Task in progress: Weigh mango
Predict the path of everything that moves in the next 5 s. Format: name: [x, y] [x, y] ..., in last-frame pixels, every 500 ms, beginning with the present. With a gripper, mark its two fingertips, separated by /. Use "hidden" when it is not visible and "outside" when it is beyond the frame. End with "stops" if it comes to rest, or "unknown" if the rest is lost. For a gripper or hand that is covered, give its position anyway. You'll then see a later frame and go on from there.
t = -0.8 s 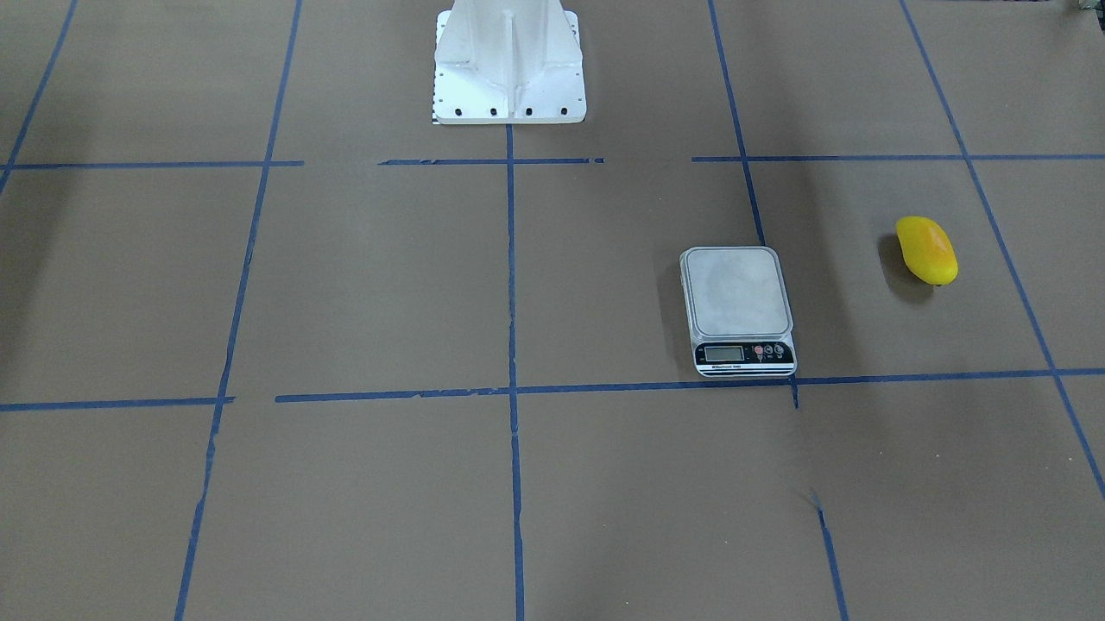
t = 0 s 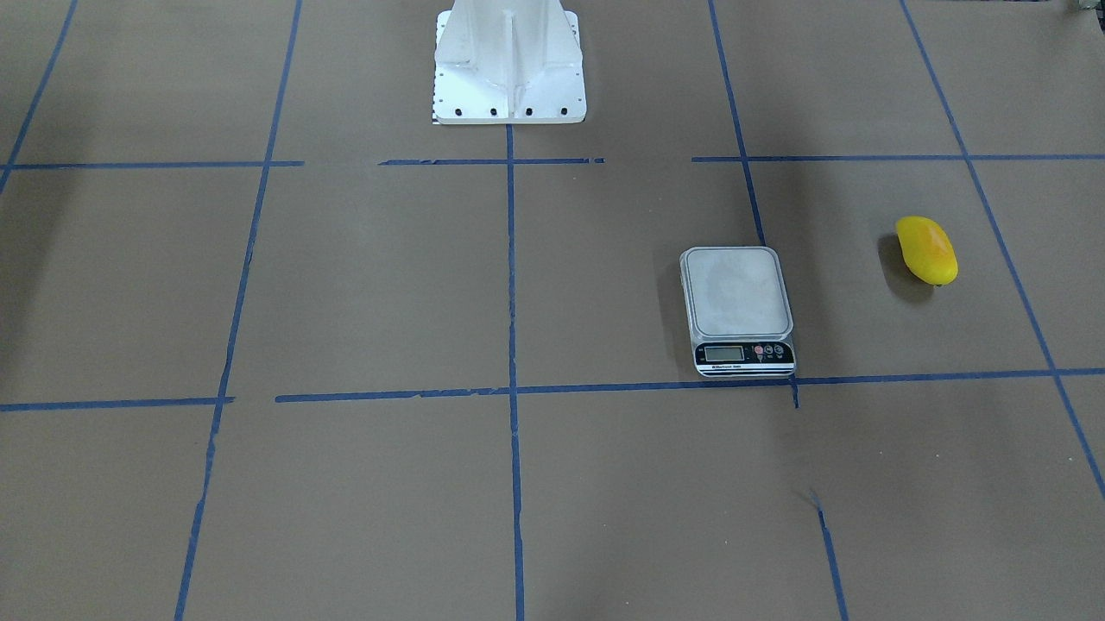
yellow mango: [927, 250] [927, 250] [927, 250] [927, 250] [923, 246] [912, 244] [856, 269] [800, 294] [770, 298] stops
robot's left gripper: outside [1083, 243]/[1025, 242] [1002, 243]/[951, 244] [960, 246]/[910, 249] [946, 247]/[898, 249] [925, 239]/[892, 239] [892, 250]/[855, 251] [806, 294]/[769, 296] [782, 294]/[746, 295] [797, 289]/[743, 290] [897, 302]/[831, 303]

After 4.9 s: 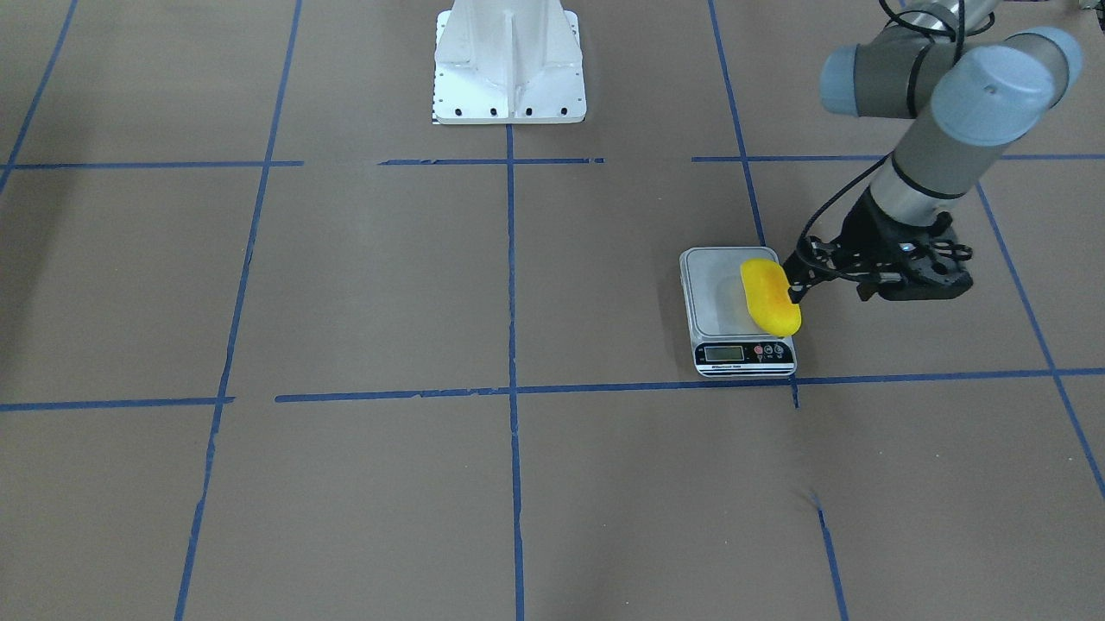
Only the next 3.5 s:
robot's left gripper: [856, 297]/[793, 298] [1048, 291]/[975, 290] outside outside stops

